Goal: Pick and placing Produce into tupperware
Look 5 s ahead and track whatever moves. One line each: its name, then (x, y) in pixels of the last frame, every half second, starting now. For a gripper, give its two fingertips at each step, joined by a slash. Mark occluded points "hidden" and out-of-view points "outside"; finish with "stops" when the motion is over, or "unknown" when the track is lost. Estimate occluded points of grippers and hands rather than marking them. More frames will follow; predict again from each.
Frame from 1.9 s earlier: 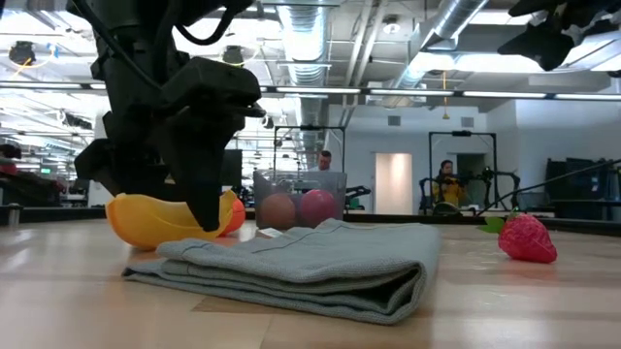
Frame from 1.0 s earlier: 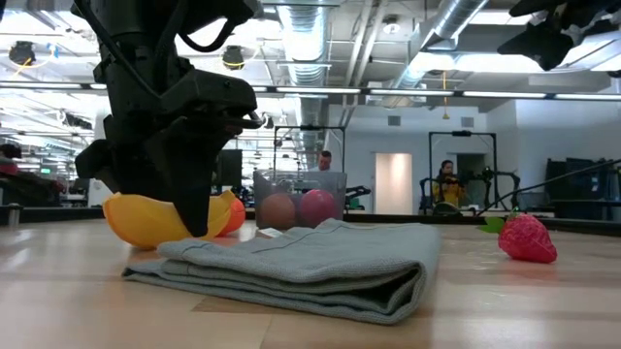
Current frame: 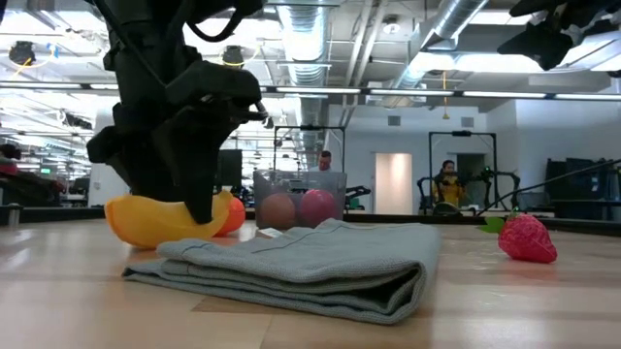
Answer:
yellow melon slice: (167, 221) (163, 221) (163, 221) (175, 211) (204, 186) (234, 141) (250, 107) (260, 91) (274, 93) (286, 100) (288, 119)
robot's left gripper: (172, 226)/(202, 220) (171, 239)/(200, 235) (176, 239)/(196, 236) (186, 232)/(205, 229) (208, 209)/(228, 205) (243, 169)/(263, 163) (257, 115)/(276, 106) (262, 102)/(280, 94) (277, 99)/(293, 92) (291, 107)/(305, 102) (296, 122)/(309, 116)

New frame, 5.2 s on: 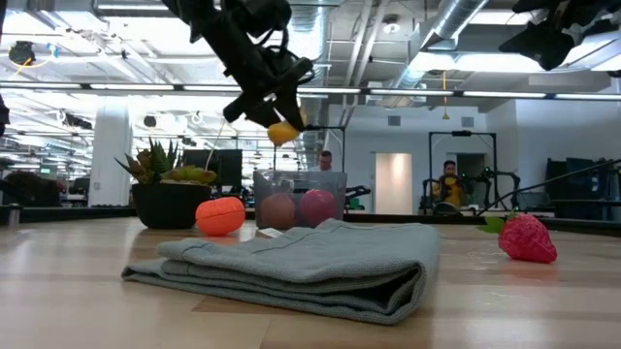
yellow melon slice: (286, 129) (289, 142) (293, 158) (294, 168) (294, 170) (298, 182) (299, 187) (299, 198) (298, 208) stops
robot's left gripper: (289, 134)/(301, 129) (294, 146)/(305, 139) (301, 174)/(312, 167) (299, 178)/(310, 171) (298, 178)/(309, 172) (307, 185)/(318, 179) (305, 191)/(316, 187) (304, 192)/(319, 185) (307, 191)/(324, 181) (306, 153)/(319, 143) (271, 138)/(276, 130)
robot's right gripper: (514, 13)/(501, 52) (506, 2)/(493, 42) (498, 6)/(486, 46) outside/(485, 40) outside/(482, 38) (489, 3)/(477, 44) outside/(482, 40) outside/(481, 40) stops

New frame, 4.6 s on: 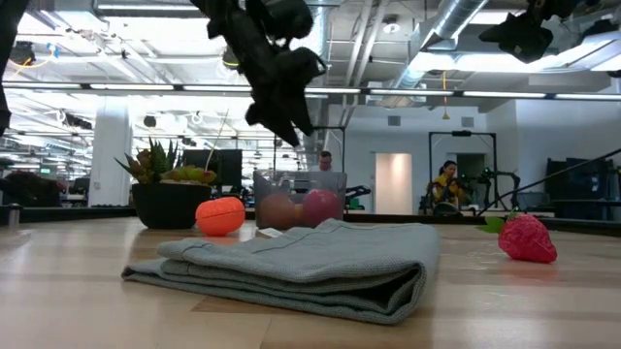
robot's left gripper: (299, 146)/(310, 135) (269, 137)/(274, 129) (240, 132)/(239, 131) (228, 147)/(221, 148) (230, 162)/(223, 166) (235, 167)/(229, 168) (232, 193)/(224, 194) (230, 207)/(221, 210) (219, 223)/(212, 227) (224, 223)/(218, 226) (222, 223)/(218, 226)
robot's right gripper: outside/(482, 40) (494, 0)/(479, 43) (492, 3)/(478, 46) (490, 8)/(476, 49) (486, 15)/(473, 55) (481, 17)/(468, 57) stops

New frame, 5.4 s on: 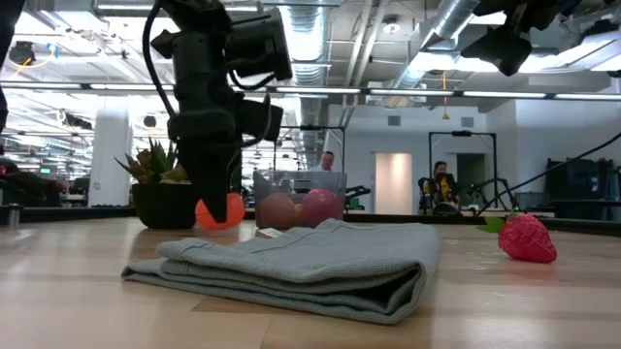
orange tangerine: (220, 211) (252, 148) (266, 137) (277, 140) (283, 147) (289, 154) (288, 154) (291, 151) (289, 152) (293, 167) (296, 181)
robot's left gripper: (222, 220)/(218, 222) (251, 162)/(255, 154) (272, 137)/(282, 128) (276, 146)/(287, 140) (288, 158)/(300, 151) (288, 160)/(301, 154) (288, 160)/(300, 154) (290, 156)/(304, 150) (288, 157)/(301, 151) (296, 170)/(310, 163) (294, 186)/(308, 180)

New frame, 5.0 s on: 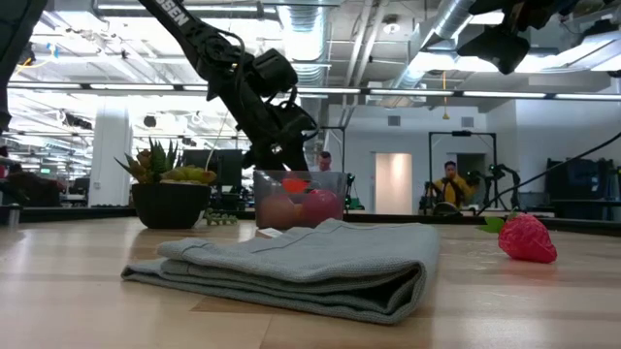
orange tangerine: (296, 181) (306, 189) (318, 192) stops
robot's left gripper: (294, 186)/(308, 180) (300, 182)/(316, 174) (307, 176)/(321, 160) (302, 125)/(311, 106) (262, 69)/(263, 44) (207, 41)/(203, 7) (167, 44)/(160, 16) (153, 51)/(145, 25) (144, 45)/(135, 17) (143, 48)/(135, 23) (142, 51)/(134, 26)
robot's right gripper: (473, 14)/(461, 55) (473, 14)/(461, 54) (482, 35)/(471, 73) (461, 33)/(450, 73) (447, 12)/(435, 54) (468, 11)/(453, 60) (483, 41)/(469, 91) (523, 87)/(517, 136) (532, 147)/(546, 184) (533, 169)/(548, 202) (513, 211)/(537, 238)

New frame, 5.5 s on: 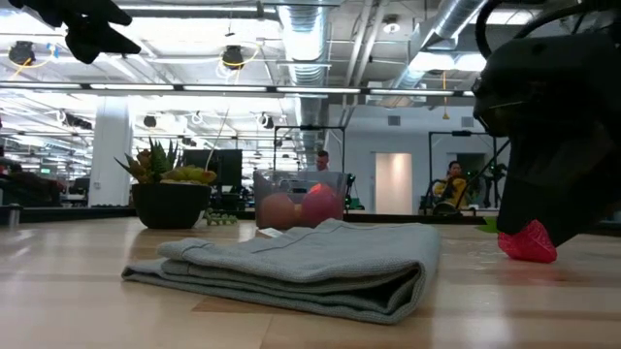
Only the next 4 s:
red strawberry: (525, 238) (525, 238) (524, 238) (520, 236) (504, 221) (466, 171) (427, 121) (391, 81) (364, 85)
robot's right gripper: (507, 226)/(532, 248) (505, 233)/(527, 250) (506, 234)/(523, 247) (502, 231)/(518, 244) (494, 216)/(511, 232) (459, 150)/(474, 171) (427, 93)/(441, 117) (383, 74)/(395, 96) (354, 77)/(365, 95)

